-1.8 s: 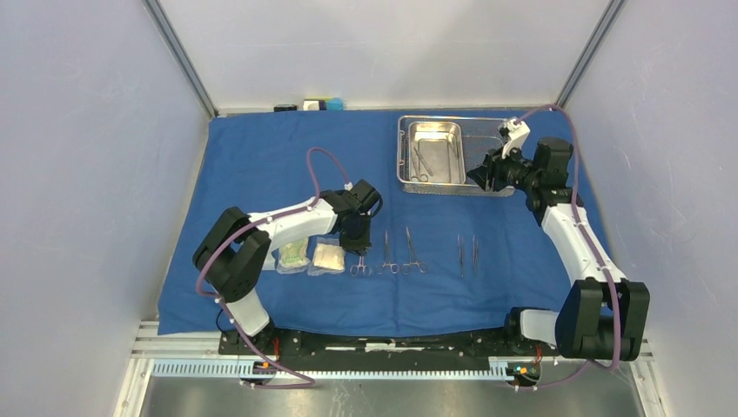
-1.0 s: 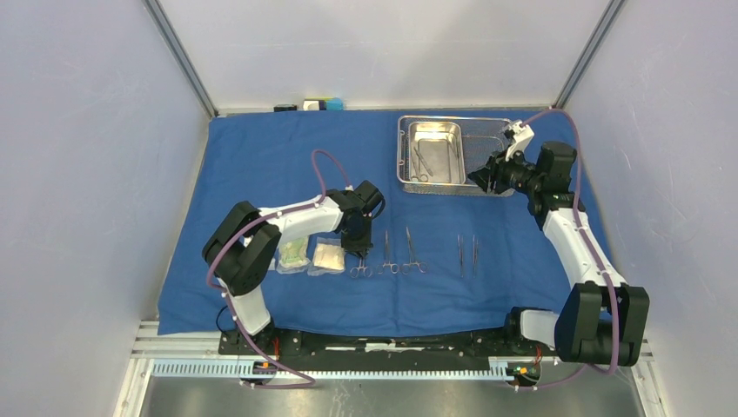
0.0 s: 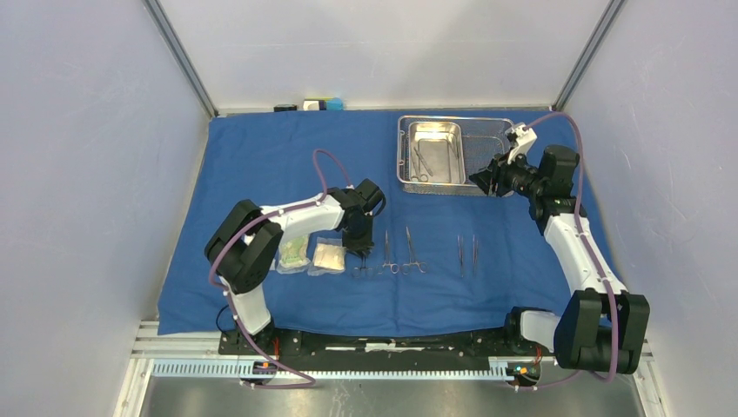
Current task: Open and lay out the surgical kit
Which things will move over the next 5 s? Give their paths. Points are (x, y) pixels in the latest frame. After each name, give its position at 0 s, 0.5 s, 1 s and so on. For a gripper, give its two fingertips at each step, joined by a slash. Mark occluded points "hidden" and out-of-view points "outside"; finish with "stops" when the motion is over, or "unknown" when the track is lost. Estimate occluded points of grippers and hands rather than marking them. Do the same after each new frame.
robot's left gripper: (363, 255)/(368, 255) (365, 244)/(374, 244) (359, 236)/(374, 237) (343, 187)/(374, 191) (345, 163)/(375, 173) stops
robot's right gripper: (470, 176)/(479, 171) (470, 176)/(479, 170) (469, 176)/(482, 168) (439, 155)/(459, 140) (422, 153)/(438, 140) (416, 164)/(430, 150) (418, 165)/(428, 155) (426, 157)/(426, 157) (433, 154)/(435, 152) (445, 141)/(455, 134) (445, 141)/(453, 137)

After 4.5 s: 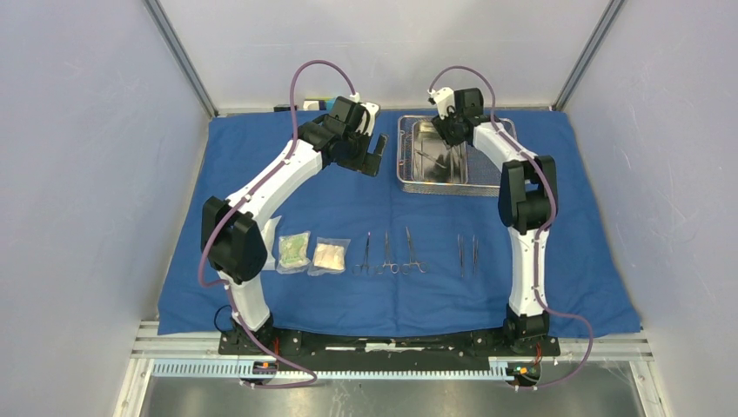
robot's left gripper: (348, 161)/(377, 171) (348, 161)/(377, 171) (348, 161)/(377, 171) (348, 161)/(377, 171) (348, 162)/(377, 172) (348, 162)/(377, 172) (348, 162)/(377, 172) (348, 162)/(377, 172) (348, 162)/(377, 172) (351, 161)/(379, 171) (375, 146)/(400, 156)
robot's right gripper: (444, 142)/(455, 135) (445, 141)/(453, 136) (444, 142)/(450, 140) (435, 138)/(448, 131) (424, 144)/(433, 135) (420, 154)/(427, 145) (421, 151)/(424, 149) (423, 149)/(423, 148) (424, 145)/(424, 145) (425, 146)/(425, 146) (426, 134)/(426, 134)

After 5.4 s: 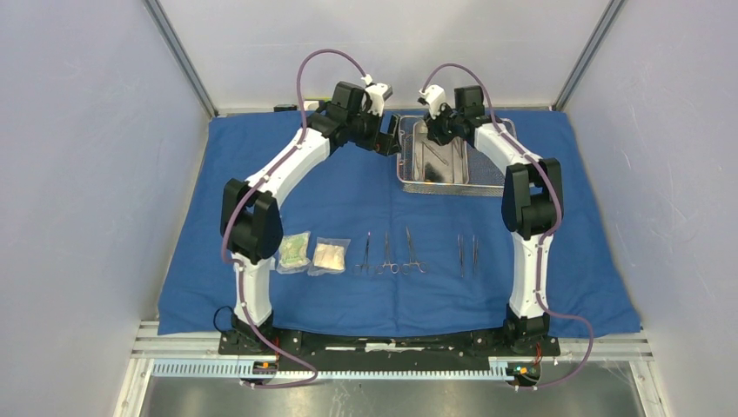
robot's left gripper: (375, 140)/(400, 149) (374, 152)/(398, 160) stops
robot's right gripper: (428, 137)/(431, 133) (423, 146)/(431, 138) (423, 146)/(424, 144) (421, 148)/(421, 148) (418, 153)/(423, 146) (419, 143)/(423, 133) (419, 149)/(423, 137) (421, 153)/(424, 144) (422, 147)/(425, 141) (434, 136)/(434, 136) (442, 138)/(442, 138)

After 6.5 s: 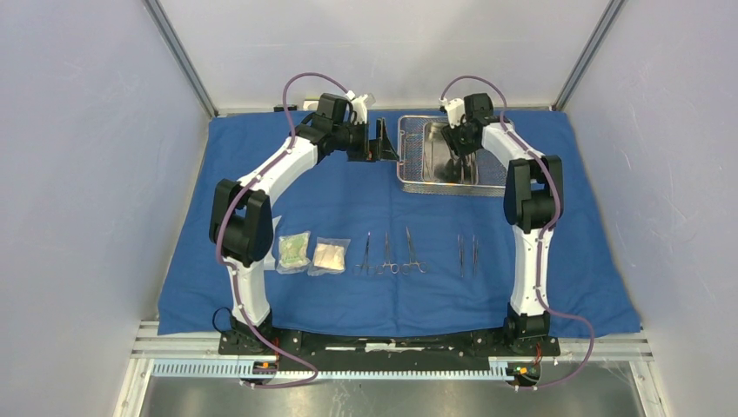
robot's right gripper: (452, 156)/(464, 150) (453, 156)/(466, 151) (456, 154)/(463, 152) (463, 153)/(463, 153) (466, 160)/(467, 160) (462, 162)/(474, 157) (460, 164)/(480, 158) (455, 162)/(478, 157) (451, 157)/(467, 154) (443, 161)/(461, 154) (447, 145)/(468, 135)

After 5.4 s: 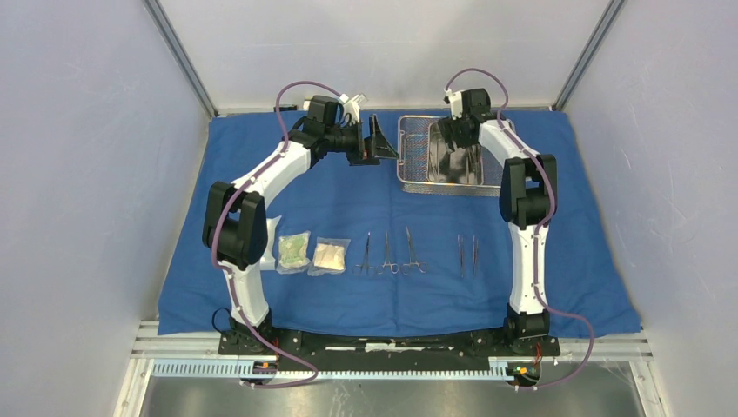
small steel tray: (455, 153) (458, 153) (461, 153) (469, 153) (479, 153) (488, 153) (492, 153) (493, 154) (488, 155) stops
steel ring-handled scissors: (452, 161) (455, 161) (459, 161) (466, 161) (477, 161) (486, 161) stops
thin steel tweezers: (469, 164) (471, 164) (475, 164) (482, 164) (493, 164) (502, 164) (506, 164) (507, 164) (502, 165) stops
robot's right gripper: (451, 148)/(473, 140) (450, 151)/(475, 146) (449, 148)/(476, 147) (457, 146)/(485, 145) (474, 145)/(502, 145) (478, 143)/(506, 142) (480, 143)/(508, 142) (482, 148)/(500, 146) (484, 154)/(490, 153) (485, 153)/(485, 153) (481, 154)/(481, 154)

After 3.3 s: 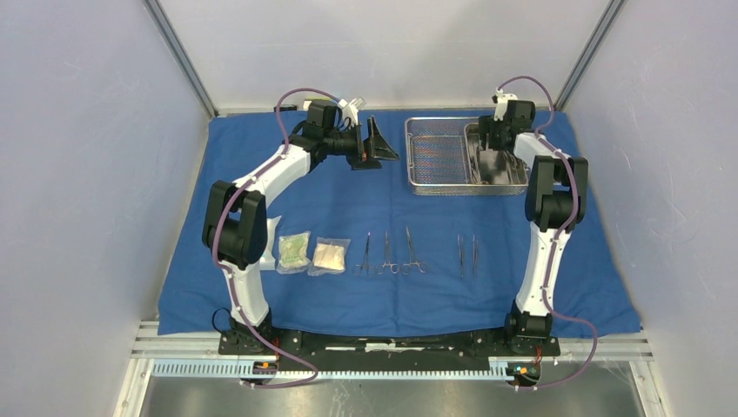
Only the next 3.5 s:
robot's left gripper: (381, 165)/(397, 157) (381, 167)/(397, 159) (381, 166)/(397, 158) (381, 166)/(397, 158) (378, 163)/(396, 158) (383, 145)/(398, 142) (391, 143)/(399, 146) (387, 141)/(396, 147)
robot's right gripper: (481, 145)/(503, 143) (483, 153)/(492, 152) (486, 153)/(487, 153) (482, 154)/(482, 154) (480, 146)/(480, 146) (469, 123)/(469, 123) (417, 149)/(417, 149) (406, 155)/(406, 155)

